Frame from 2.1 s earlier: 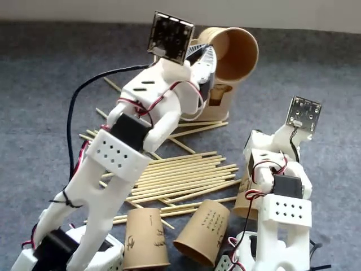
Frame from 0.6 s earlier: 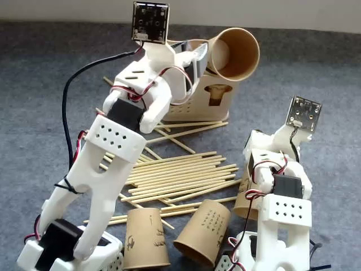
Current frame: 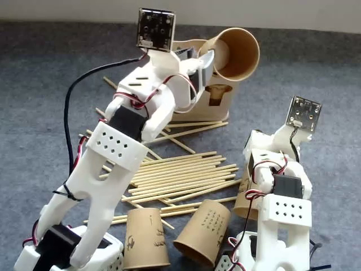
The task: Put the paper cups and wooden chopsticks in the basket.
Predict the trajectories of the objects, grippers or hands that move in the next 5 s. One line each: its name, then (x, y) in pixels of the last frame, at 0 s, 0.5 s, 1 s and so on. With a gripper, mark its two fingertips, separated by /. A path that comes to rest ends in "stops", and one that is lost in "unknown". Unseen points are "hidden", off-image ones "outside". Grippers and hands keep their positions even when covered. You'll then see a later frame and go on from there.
brown paper cup: (229, 55) (218, 54) (214, 53) (219, 54) (233, 53) (231, 49) (225, 52) (220, 61) stops
left gripper: (196, 48)/(214, 50) (191, 53)/(207, 56) (186, 46)/(204, 47) (198, 43)/(217, 44) (217, 29)/(236, 32) (218, 21)/(223, 22) (201, 35)/(211, 37) (192, 55)/(210, 60) (175, 108)/(192, 116) (165, 161)/(179, 174) (162, 212)/(169, 229)
right gripper: (257, 135)/(252, 138) (257, 135)/(252, 138) (257, 135)/(252, 138) (257, 135)/(252, 138) (257, 135)/(252, 138) (257, 135)/(252, 138) (257, 135)/(252, 138) (257, 135)/(252, 138) (264, 132)/(260, 135) (266, 132)/(262, 134) (277, 133)/(272, 135)

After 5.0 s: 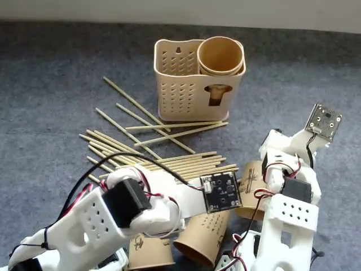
brown paper cup: (203, 233) (203, 233) (203, 231) (205, 230) (212, 232) (204, 190) (201, 148) (207, 111) (215, 75) (223, 63) (233, 54)
brown paper cup: (253, 191) (253, 191) (253, 191) (254, 191) (257, 190) (264, 197) (264, 200) stops
wooden chopstick: (203, 192) (203, 192) (203, 192) (204, 192) (205, 191) (213, 189) stops
left gripper: (162, 212)/(169, 229) (170, 234)/(172, 252) (172, 236)/(174, 252) (179, 235)/(181, 248) (187, 234)/(189, 240) (177, 198)/(179, 201) (169, 155)/(171, 158) (177, 118)/(180, 121) (189, 83)/(192, 86) (199, 71)/(202, 74) (208, 61)/(223, 75)

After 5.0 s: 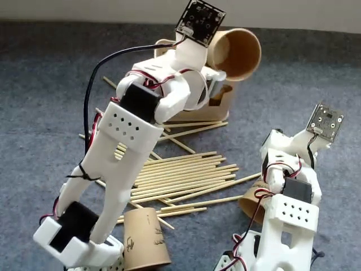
brown paper cup: (233, 54) (222, 56) (219, 56) (222, 54) (225, 51) (227, 49) (222, 57) (219, 60) stops
left gripper: (208, 61)/(223, 75) (193, 61)/(208, 69) (198, 54)/(216, 59) (206, 43)/(225, 45) (206, 35)/(225, 36) (205, 28)/(226, 30) (201, 30)/(229, 33) (183, 72)/(209, 81) (161, 134)/(179, 148) (153, 186)/(165, 203) (153, 213)/(161, 232)

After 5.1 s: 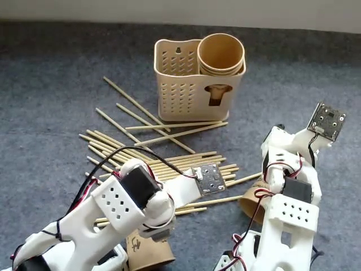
brown paper cup: (148, 239) (149, 239) (149, 239) (148, 239) (144, 240) (147, 239) (147, 239) (150, 241) (169, 244) (176, 245) (169, 242)
left gripper: (153, 217)/(160, 237) (155, 234)/(159, 254) (154, 231)/(159, 250) (154, 228)/(160, 247) (136, 187)/(151, 199) (129, 184)/(143, 195) (129, 203)/(130, 222) (131, 217)/(127, 236) (149, 214)/(150, 231) (160, 216)/(165, 233) (163, 228)/(168, 246)

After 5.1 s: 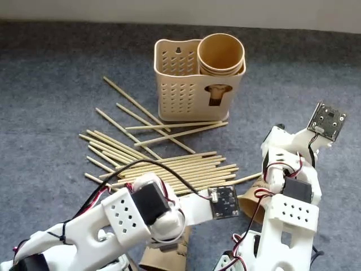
brown paper cup: (168, 242) (168, 242) (171, 243) (170, 242) (170, 242) (171, 239) (176, 225) (182, 211) (184, 191) (187, 172) (205, 126)
wooden chopstick: (202, 203) (202, 203) (202, 203) (202, 203) (202, 203) (202, 203) (201, 199) (200, 196) stops
wooden chopstick: (131, 199) (131, 199) (131, 197) (132, 197) (132, 197) (132, 196) (131, 193) (130, 190) stops
left gripper: (164, 230)/(169, 249) (158, 250)/(160, 268) (162, 238)/(167, 254) (166, 193)/(177, 207) (158, 231)/(163, 249) (152, 249)/(153, 263) (155, 230)/(158, 239) (159, 211)/(162, 215) (160, 192)/(163, 196) (161, 173)/(164, 176) (174, 118)/(179, 121)

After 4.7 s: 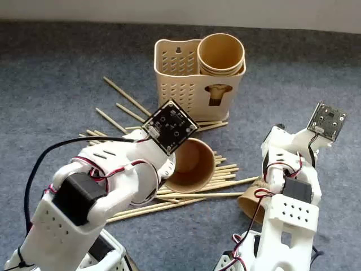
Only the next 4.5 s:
brown paper cup: (188, 164) (215, 100) (243, 56) (235, 29) (228, 30) (226, 43) (226, 50) (227, 50) (222, 53) (221, 54)
left gripper: (162, 165)/(165, 168) (183, 86)/(188, 89) (209, 39)/(214, 42) (204, 13)/(209, 16) (200, 18)/(205, 20) (205, 26)/(212, 27) (208, 31)/(217, 32) (210, 30)/(220, 31) (191, 20)/(206, 22) (178, 5)/(196, 7)

